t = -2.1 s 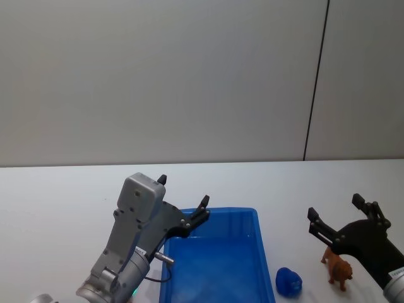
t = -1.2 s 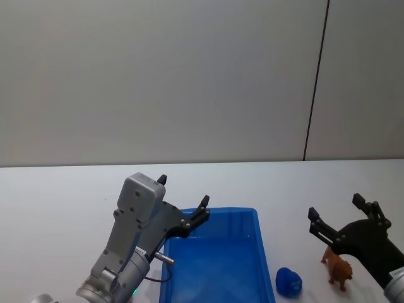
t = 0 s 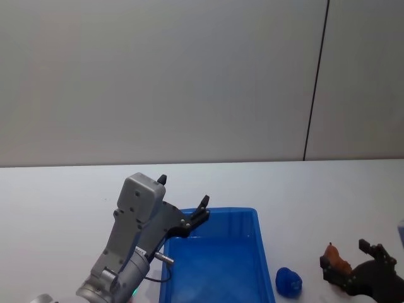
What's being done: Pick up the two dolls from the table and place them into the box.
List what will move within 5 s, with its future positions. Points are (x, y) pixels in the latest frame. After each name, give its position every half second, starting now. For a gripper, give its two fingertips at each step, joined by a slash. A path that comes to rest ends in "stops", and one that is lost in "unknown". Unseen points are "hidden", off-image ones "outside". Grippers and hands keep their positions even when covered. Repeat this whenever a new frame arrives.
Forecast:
brown toy lion: (338, 266) (337, 265) (336, 264) (336, 258) (320, 228) (290, 202) (245, 221) (218, 291) (214, 294) stops
robot's right gripper: (323, 261)/(360, 244) (324, 271)/(360, 256) (325, 274)/(350, 264) (330, 267)/(345, 260) (321, 234)/(337, 227) (284, 210)/(299, 201) (241, 218)/(255, 208) (225, 224)/(253, 205) (253, 227)/(285, 206) (275, 251)/(306, 232) (284, 271)/(314, 253)

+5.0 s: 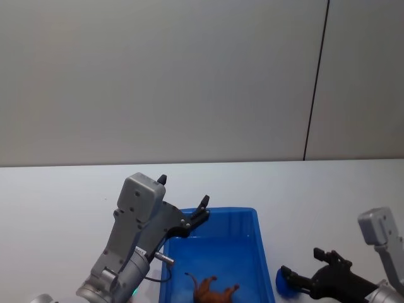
round blue toy: (288, 282) (288, 282) (288, 282) (287, 271) (285, 257) (270, 214) (244, 215) (218, 236) (211, 248) (222, 252) (211, 253)
robot's left gripper: (164, 176)/(205, 196) (164, 176)/(205, 196) (164, 176)/(205, 196) (164, 176)/(205, 196) (164, 176)/(205, 196) (164, 176)/(205, 196) (164, 176)/(205, 196) (164, 176)/(205, 196) (164, 176)/(205, 196) (157, 177)/(198, 197) (119, 199)/(161, 217)
robot's right gripper: (284, 271)/(314, 253) (280, 281)/(310, 261) (276, 287)/(302, 269) (278, 283)/(293, 273) (278, 260)/(291, 251) (264, 217)/(274, 209) (235, 219)/(253, 204) (236, 223)/(266, 199) (270, 222)/(301, 200) (286, 224)/(317, 202) (290, 224)/(322, 203)

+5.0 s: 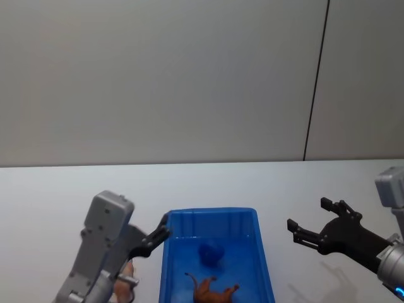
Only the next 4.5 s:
round blue toy: (211, 253) (216, 254) (217, 255) (218, 255) (219, 254) (219, 254) (219, 254) (219, 254) (229, 246) (236, 240)
pink toy pig: (124, 277) (124, 277) (124, 277) (124, 277) (124, 277) (124, 268) (123, 234) (156, 210) (202, 241) (230, 268)
robot's left gripper: (119, 199)/(161, 217) (97, 233)/(140, 247) (94, 256)/(137, 269) (100, 267)/(142, 279) (109, 274)/(141, 282) (113, 276)/(129, 280) (109, 242)/(126, 246) (145, 211)/(161, 217) (175, 201)/(207, 216) (173, 192)/(213, 212)

